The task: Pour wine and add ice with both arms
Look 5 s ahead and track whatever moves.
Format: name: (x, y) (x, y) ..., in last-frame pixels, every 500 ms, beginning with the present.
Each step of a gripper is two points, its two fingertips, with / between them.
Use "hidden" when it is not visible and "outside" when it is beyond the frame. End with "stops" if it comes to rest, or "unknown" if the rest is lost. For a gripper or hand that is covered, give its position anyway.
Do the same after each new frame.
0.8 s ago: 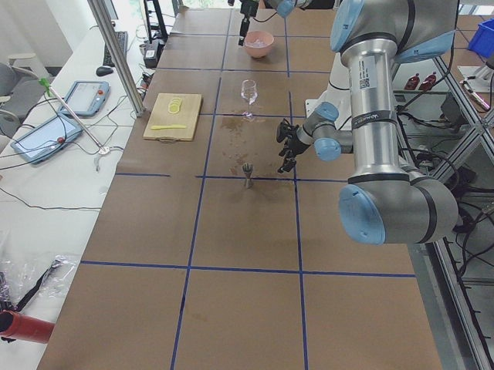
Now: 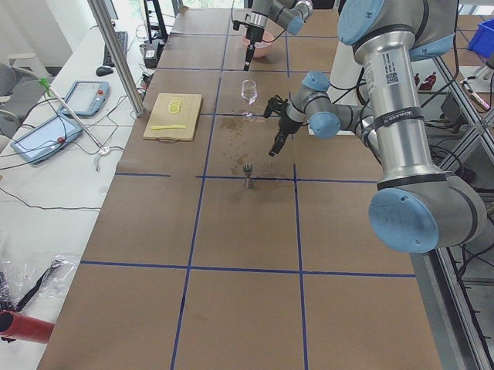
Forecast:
robot's left gripper: (270, 155)/(276, 141) (245, 156)/(257, 144) (229, 157)/(243, 147) (213, 172)/(231, 163) (208, 186)/(227, 175) (204, 192)/(223, 179) (197, 200)/(215, 185) (193, 204)/(211, 188) (196, 211)/(213, 193) (203, 228)/(218, 207) (212, 260)/(223, 235)
robot's right gripper: (245, 72)/(245, 71) (245, 78)/(246, 77) (247, 82)/(247, 81) (247, 81)/(247, 80) (242, 71)/(243, 69) (228, 44)/(232, 43) (220, 24)/(223, 20) (227, 14)/(226, 6) (238, 5)/outside (245, 4)/outside (246, 2)/outside

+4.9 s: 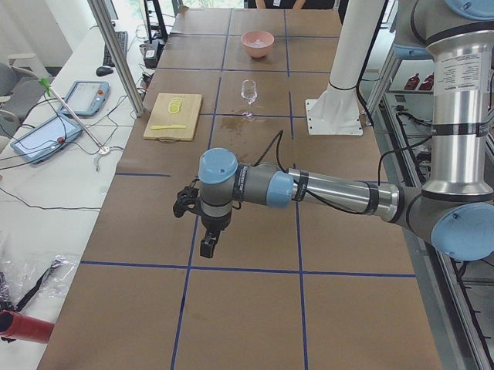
robot's left gripper: (210, 254)/(221, 230) (217, 269)/(225, 242) (220, 265)/(225, 237) (220, 262)/(224, 235) (218, 261)/(223, 234) (218, 260)/(222, 233) stops

